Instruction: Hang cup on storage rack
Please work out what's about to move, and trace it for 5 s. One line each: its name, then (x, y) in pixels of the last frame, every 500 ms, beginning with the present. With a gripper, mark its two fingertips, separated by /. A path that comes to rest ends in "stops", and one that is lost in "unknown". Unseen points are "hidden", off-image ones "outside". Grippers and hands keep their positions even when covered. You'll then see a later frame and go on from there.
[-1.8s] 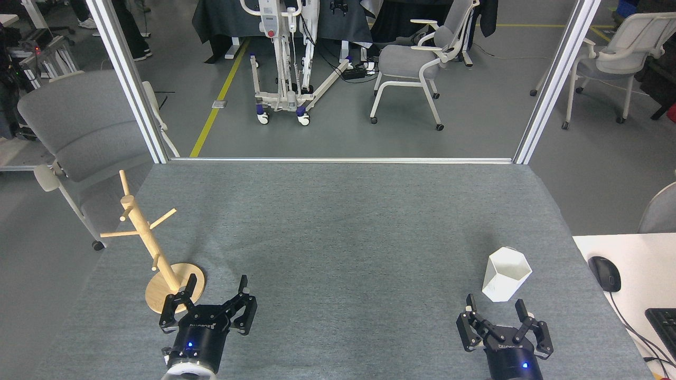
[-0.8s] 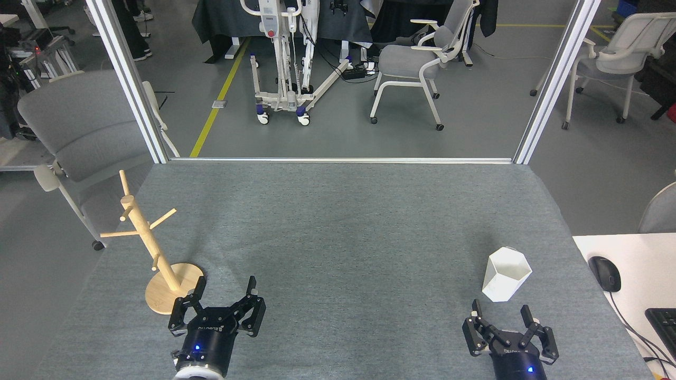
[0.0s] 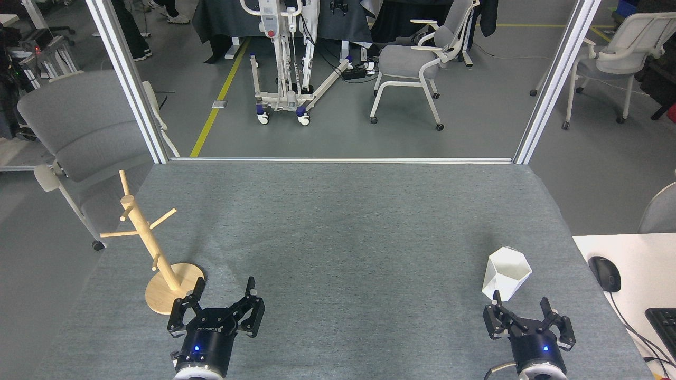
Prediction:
robot's right gripper: (544, 301)/(500, 295) (533, 294)/(490, 290) (531, 287)/(489, 283) (531, 285)/(490, 281) (531, 279)/(490, 275) (529, 277)/(488, 273) (529, 276)/(488, 272) (529, 277)/(488, 274) (538, 270)/(497, 270) (531, 272)/(491, 273) (532, 269)/(492, 269)

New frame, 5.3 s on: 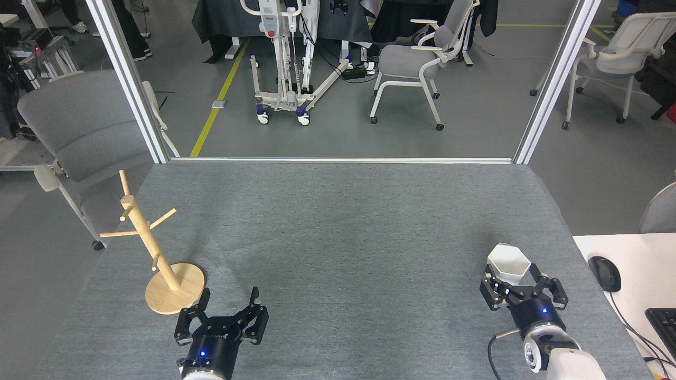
white hexagonal cup: (506, 271) (507, 271) (507, 272) (506, 272) (504, 272) (504, 261) (487, 223) (437, 219) (404, 234) (395, 243) (389, 247)
robot's left gripper: (212, 288)/(256, 287) (212, 288)/(256, 287) (212, 288)/(256, 287) (211, 288)/(256, 287) (212, 288)/(256, 287) (212, 288)/(256, 287) (214, 286)/(258, 286) (251, 281)/(294, 296) (306, 258)/(344, 287) (338, 247)/(369, 281) (368, 244)/(397, 281)
robot's right gripper: (531, 268)/(491, 269) (536, 270)/(495, 272) (532, 264)/(492, 266) (526, 257)/(488, 259) (517, 257)/(490, 259) (505, 251)/(491, 253) (499, 202)/(485, 201) (450, 204)/(436, 201) (410, 221)/(395, 217) (404, 232)/(389, 229) (401, 235)/(386, 231)

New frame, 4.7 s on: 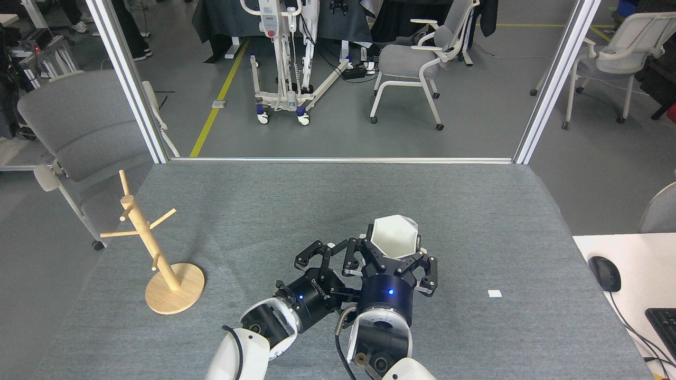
white hexagonal cup: (395, 245) (386, 249) (380, 255) (374, 263) (344, 280) (241, 328) (120, 322) (74, 279) (89, 251) (113, 251) (129, 258)
robot's left gripper: (351, 244)/(381, 280) (375, 244)/(403, 281) (391, 263)/(391, 263) (385, 267)/(385, 267) (360, 282)/(360, 282) (256, 328)/(256, 328) (122, 335)/(122, 335) (82, 266)/(82, 266) (92, 247)/(92, 247) (122, 247)/(122, 247) (108, 255)/(158, 264)
robot's right gripper: (404, 234)/(389, 230) (394, 237)/(379, 235) (384, 246)/(369, 243) (396, 253)/(348, 243) (397, 223)/(344, 216) (499, 203)/(452, 200) (532, 260)/(486, 257) (523, 272)/(476, 268) stops

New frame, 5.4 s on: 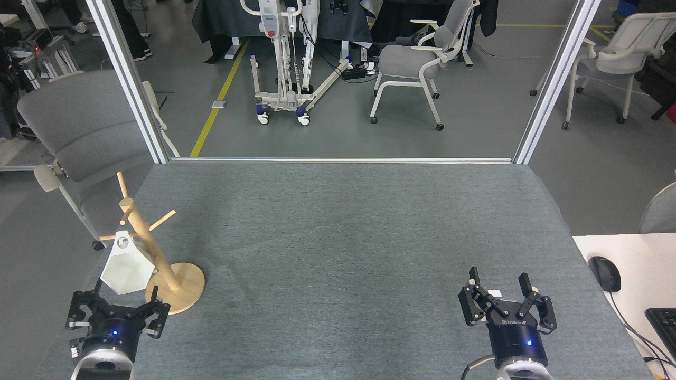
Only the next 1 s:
robot's left gripper: (108, 277)/(158, 285) (135, 313)/(182, 320) (245, 271)/(288, 278)

